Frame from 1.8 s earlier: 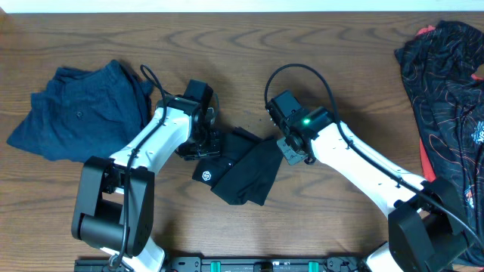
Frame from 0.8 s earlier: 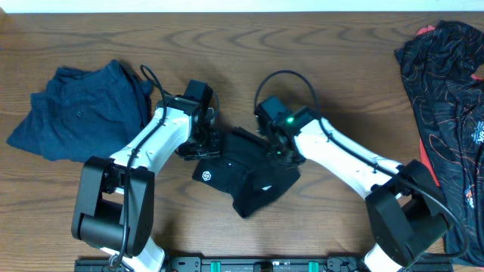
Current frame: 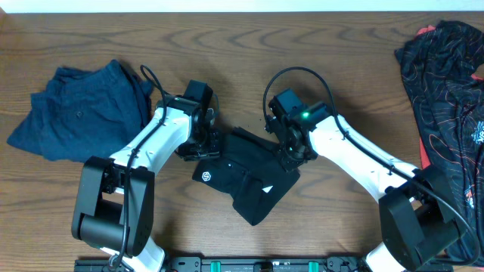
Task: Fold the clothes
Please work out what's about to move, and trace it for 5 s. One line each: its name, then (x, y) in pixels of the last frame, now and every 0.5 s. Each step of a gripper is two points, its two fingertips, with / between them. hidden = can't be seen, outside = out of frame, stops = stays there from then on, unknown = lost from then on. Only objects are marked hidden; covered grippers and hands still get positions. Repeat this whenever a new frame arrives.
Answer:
robot's left gripper: (203, 157)/(220, 156) (203, 157)/(220, 156) (203, 157)/(220, 156) (203, 157)/(220, 156) (202, 159)/(218, 158) (201, 123)/(223, 122) (199, 141)/(219, 140) (187, 175)/(204, 173) (181, 170)/(202, 167) (203, 135)/(233, 138) (229, 150)/(242, 153)
robot's right gripper: (284, 164)/(293, 158) (278, 171)/(291, 162) (284, 158)/(284, 158) (288, 145)/(290, 144) (303, 143)/(303, 143) (276, 152)/(278, 151) (263, 174)/(265, 173) (270, 142)/(273, 140) (276, 135)/(283, 132) (289, 130)/(299, 126) (291, 132)/(302, 128)

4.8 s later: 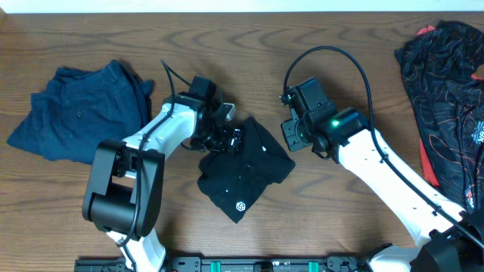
black shirt with white logo: (244, 168) (244, 168) (173, 110) (115, 88) (89, 103) (81, 107) stops
robot's left gripper: (216, 145)/(242, 151) (235, 153)/(237, 153) (170, 99)/(172, 99) (90, 80)/(91, 80) (41, 115)/(72, 99) (43, 102)/(75, 81) (156, 109)/(191, 105) (166, 139)/(203, 142) (140, 140)/(185, 147) (138, 152)/(183, 159) (138, 152)/(183, 159)
robot's right gripper: (290, 130)/(300, 127) (292, 133)/(302, 129) (295, 133)/(306, 130) (296, 134)/(306, 130) (297, 135)/(307, 132) (295, 136)/(309, 131) (293, 113)/(326, 114) (341, 112)/(377, 123) (364, 112)/(409, 121) (370, 152)/(416, 162) (369, 164)/(415, 173)

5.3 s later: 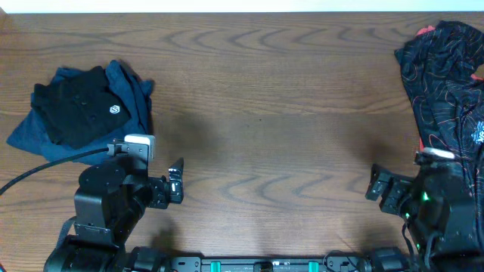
robot's left gripper: (138, 152)/(183, 159) (138, 153)/(183, 159) (138, 153)/(182, 159) (138, 152)/(182, 159) (138, 152)/(182, 159) (138, 167)/(181, 174) (140, 157)/(181, 160) (132, 153)/(172, 152) stops
robot's right gripper: (375, 164)/(421, 175) (361, 155)/(404, 156) (350, 152)/(391, 150) stops

